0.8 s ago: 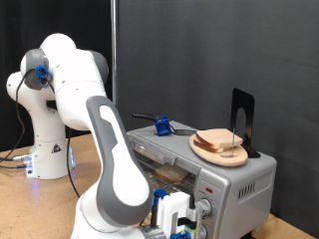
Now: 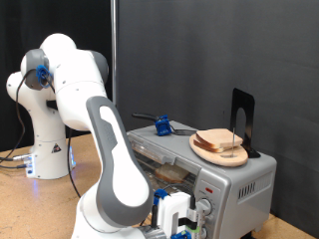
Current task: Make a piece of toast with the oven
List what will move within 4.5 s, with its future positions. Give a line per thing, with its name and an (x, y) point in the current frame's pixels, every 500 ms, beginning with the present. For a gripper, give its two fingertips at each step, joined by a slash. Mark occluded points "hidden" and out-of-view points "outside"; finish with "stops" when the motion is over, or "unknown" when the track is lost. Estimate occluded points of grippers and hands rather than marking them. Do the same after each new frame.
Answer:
gripper: outside/(202, 223) (200, 237)/(200, 233) (200, 237)/(200, 233) (200, 237)/(200, 232) (200, 237)/(199, 232) (200, 237)/(199, 232) outside/(196, 235) outside/(190, 229) stops

